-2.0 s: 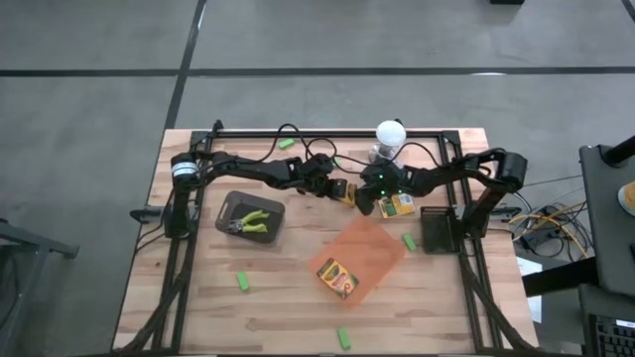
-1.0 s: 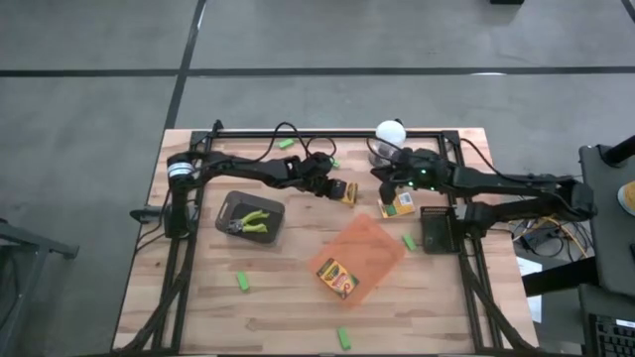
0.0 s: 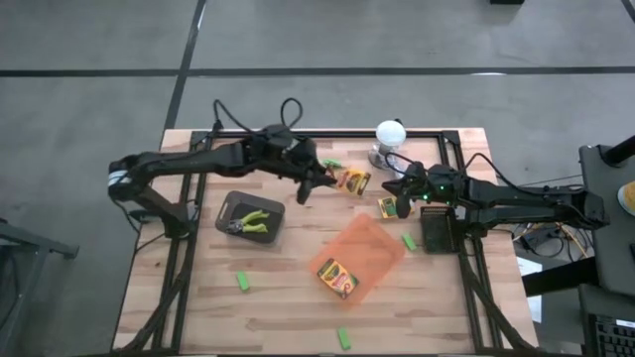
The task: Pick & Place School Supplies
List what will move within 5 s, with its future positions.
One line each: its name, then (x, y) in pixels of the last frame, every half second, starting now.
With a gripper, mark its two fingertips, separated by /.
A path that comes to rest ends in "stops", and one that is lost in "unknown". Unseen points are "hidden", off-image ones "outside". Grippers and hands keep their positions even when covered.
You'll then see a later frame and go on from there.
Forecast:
yellow crayon box: (350, 179) (339, 216) (348, 234) (354, 239) (360, 239) (360, 242) (356, 248) stops
robot's left gripper: (336, 178)/(336, 181) (327, 213)/(327, 215) (341, 228)/(341, 229) (345, 240)/(346, 242) (350, 236)/(350, 240) (352, 239)/(351, 242) (344, 247)/(343, 250) (344, 246)/(343, 249) (345, 239)/(343, 246) stops

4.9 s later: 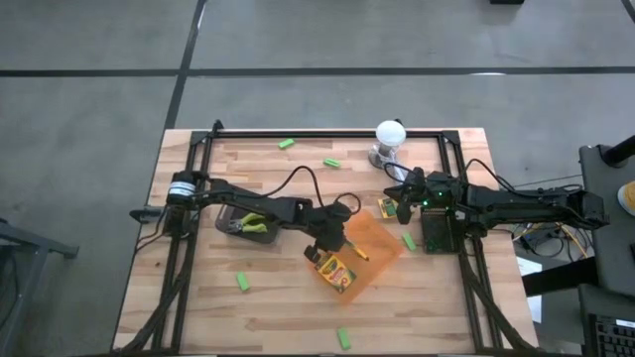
yellow crayon box: (354, 249) (352, 253) (348, 253) (339, 247) (334, 247) stops
yellow crayon box: (335, 273) (335, 272) (331, 269) (321, 260) (316, 256) stops
translucent orange tray: (355, 256) (355, 255) (352, 253) (346, 248) stops
robot's left gripper: (345, 238)/(340, 245) (345, 240)/(340, 245) (339, 240)/(333, 245) (324, 228)/(319, 233) (329, 224)/(324, 229) (348, 181)/(346, 189) (372, 187)/(373, 194) (376, 171)/(379, 173) (370, 165)/(373, 164) (363, 162)/(366, 161) (357, 159)/(360, 160)
robot's right gripper: (383, 192)/(384, 191) (383, 192)/(384, 191) (383, 192)/(384, 191) (383, 192)/(384, 191) (383, 192)/(384, 191) (383, 193)/(384, 191) (385, 190)/(386, 189) (391, 185)/(392, 185) (394, 187)/(395, 186) (404, 187)/(406, 187) (414, 203)/(415, 203)

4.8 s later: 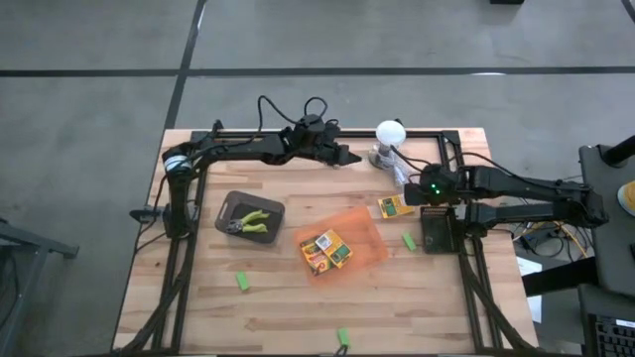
yellow crayon box: (396, 205) (388, 203) (381, 200) (365, 193) (349, 184) (342, 180) stops
robot's left gripper: (358, 159)/(361, 159) (350, 166)/(354, 168) (336, 173)/(340, 175) (323, 176)/(328, 178) (318, 178)/(322, 180) (314, 177)/(318, 179) (316, 179)/(321, 180) (320, 174)/(323, 177) (323, 174)/(323, 179) (328, 173)/(329, 177) (320, 173)/(325, 173)
robot's right gripper: (414, 199)/(415, 199) (406, 207)/(408, 207) (394, 212)/(396, 212) (369, 203)/(371, 203) (349, 187)/(350, 187) (340, 185)/(341, 185) (355, 172)/(356, 172) (364, 167)/(365, 167) (370, 177)/(371, 176) (361, 176)/(362, 176) (357, 174)/(358, 174)

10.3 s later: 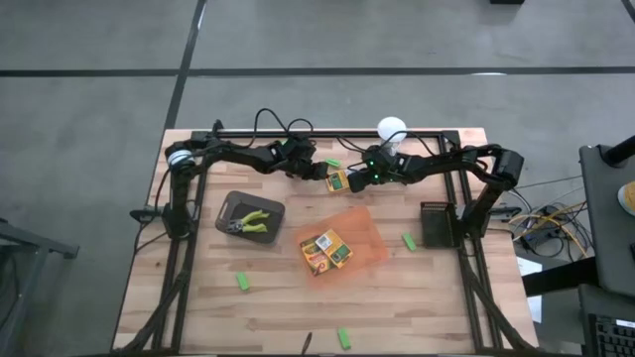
yellow crayon box: (342, 179) (342, 179) (342, 179) (342, 179) (352, 183) (357, 184) (350, 185) (337, 181) (330, 179) stops
robot's left gripper: (323, 176)/(328, 176) (319, 180)/(324, 180) (322, 177)/(327, 178) (323, 174)/(328, 175) (328, 184)/(332, 185) (330, 179)/(334, 180) (326, 160)/(330, 160) (322, 172)/(326, 172) (318, 177)/(323, 177) (322, 194)/(327, 194) (323, 170)/(327, 171)
robot's right gripper: (357, 176)/(358, 176) (357, 176)/(358, 175) (355, 174)/(356, 174) (356, 178)/(357, 177) (351, 171)/(352, 170) (357, 180)/(358, 179) (353, 186)/(354, 185) (337, 182)/(338, 181) (331, 178)/(332, 177) (346, 177)/(347, 176) (346, 186)/(347, 185)

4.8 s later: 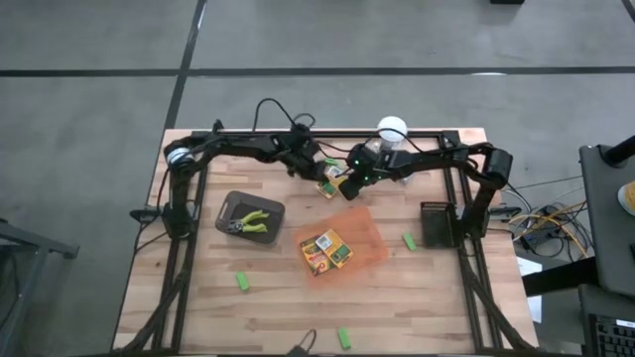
robot's left gripper: (324, 183)/(328, 183) (322, 170)/(326, 171) (320, 169)/(324, 171) (319, 173)/(323, 174) (320, 178)/(324, 180) stops

